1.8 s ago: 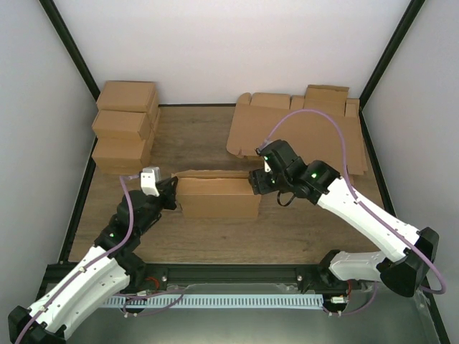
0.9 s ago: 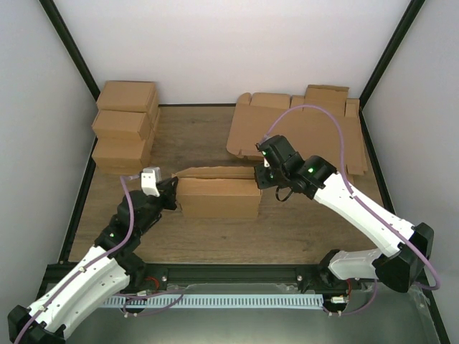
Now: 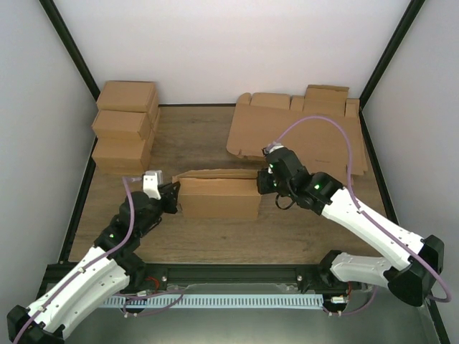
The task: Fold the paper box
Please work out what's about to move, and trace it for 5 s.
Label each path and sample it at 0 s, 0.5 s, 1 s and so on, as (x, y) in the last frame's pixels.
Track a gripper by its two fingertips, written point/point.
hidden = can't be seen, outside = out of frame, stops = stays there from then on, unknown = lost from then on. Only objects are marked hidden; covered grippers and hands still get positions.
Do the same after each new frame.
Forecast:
robot's left gripper: (177, 183)/(180, 183) (168, 185)/(184, 184) (161, 179)/(184, 167) (167, 187)/(180, 172) (170, 188)/(180, 172) (173, 187)/(180, 176) (170, 185)/(177, 176) (170, 178)/(175, 176) (167, 174)/(173, 173) (171, 175)/(171, 175) (173, 176)/(174, 176)

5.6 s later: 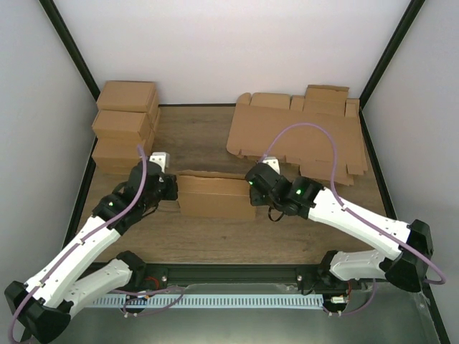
robot's right gripper: (257, 189)/(261, 189) (256, 192)/(266, 191) (253, 189)/(262, 188) (258, 188)/(266, 186) (265, 187)/(266, 187) (264, 189)/(265, 189) (264, 190)/(271, 189) (255, 188)/(277, 184) (257, 179)/(280, 175) (260, 180)/(274, 177) (264, 186)/(273, 185)

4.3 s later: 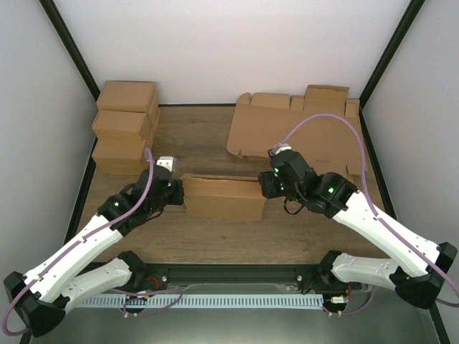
robot's left gripper: (181, 183)/(181, 183) (181, 183)/(181, 183) (181, 183)/(181, 183) (181, 183)/(182, 183) (182, 187)/(183, 187) (177, 181)/(187, 181) (166, 164)/(179, 162) (168, 153)/(183, 153) (175, 154)/(199, 171) (204, 165)/(212, 193) (208, 180)/(210, 194)
robot's right gripper: (260, 177)/(276, 174) (264, 188)/(274, 186) (264, 184)/(268, 184) (266, 185)/(266, 185) (264, 187)/(264, 187) (264, 187)/(264, 187) (259, 187)/(259, 187) (255, 189)/(255, 189) stops

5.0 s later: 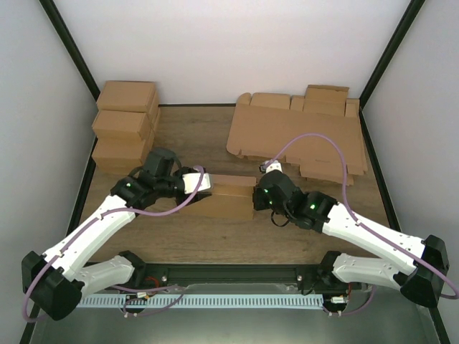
brown cardboard box: (217, 196) (215, 198) (215, 201) (216, 205) stops
robot's left gripper: (208, 180)/(211, 194) (209, 182)/(211, 194) (210, 181)/(211, 192) (212, 184)/(214, 195) (213, 182)/(215, 198) (212, 183)/(215, 203) (214, 182)/(217, 202) (214, 180)/(217, 207) (209, 183)/(214, 214) (195, 173)/(215, 176) (198, 192)/(211, 174)
robot's right gripper: (254, 189)/(255, 189) (252, 194)/(262, 192) (250, 199)/(262, 195) (244, 208)/(261, 200) (243, 196)/(261, 190) (243, 187)/(246, 187) (243, 208)/(243, 208) (242, 205)/(242, 205) stops

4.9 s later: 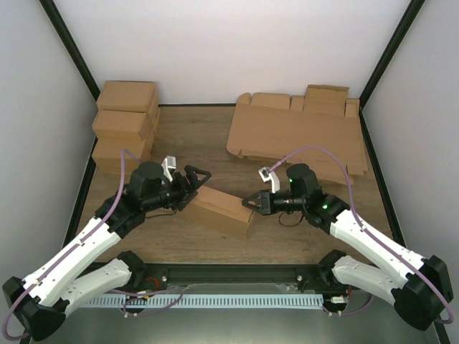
robot's left gripper: (197, 192)/(211, 175) (202, 192)/(212, 171) (207, 192)/(218, 171) (203, 192)/(213, 171) (206, 194)/(210, 184) (207, 193)/(211, 183) (207, 193)/(211, 183) (205, 192)/(209, 182) (174, 166)/(174, 165) (180, 169)/(180, 169) (181, 176)/(181, 176)

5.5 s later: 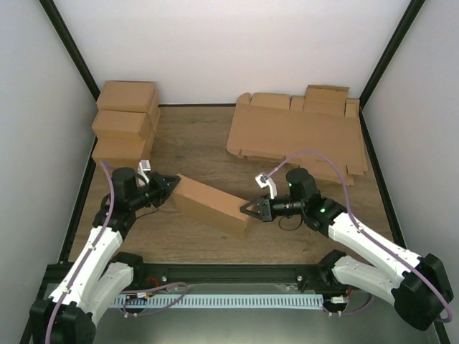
brown cardboard box: (213, 206) (208, 209) (204, 221) (202, 229) (202, 229) (202, 229) (201, 227) (190, 218) (172, 216) (161, 215) (161, 215)
robot's left gripper: (179, 179)/(179, 179) (167, 156)/(170, 152) (167, 160)/(171, 155) (171, 170)/(175, 165) (164, 204)/(173, 194) (149, 228)/(165, 208) (163, 229)/(175, 207) (142, 197)/(157, 176) (111, 182)/(133, 162) (128, 207)/(147, 186) (133, 221)/(149, 196)
robot's right gripper: (242, 209)/(242, 209) (238, 217)/(238, 217) (236, 242)/(236, 242) (238, 249)/(247, 245) (227, 229)/(248, 219) (226, 227)/(249, 219) (225, 232)/(243, 225) (210, 230)/(228, 224) (183, 225)/(202, 219) (191, 239)/(205, 218) (181, 233)/(200, 215)

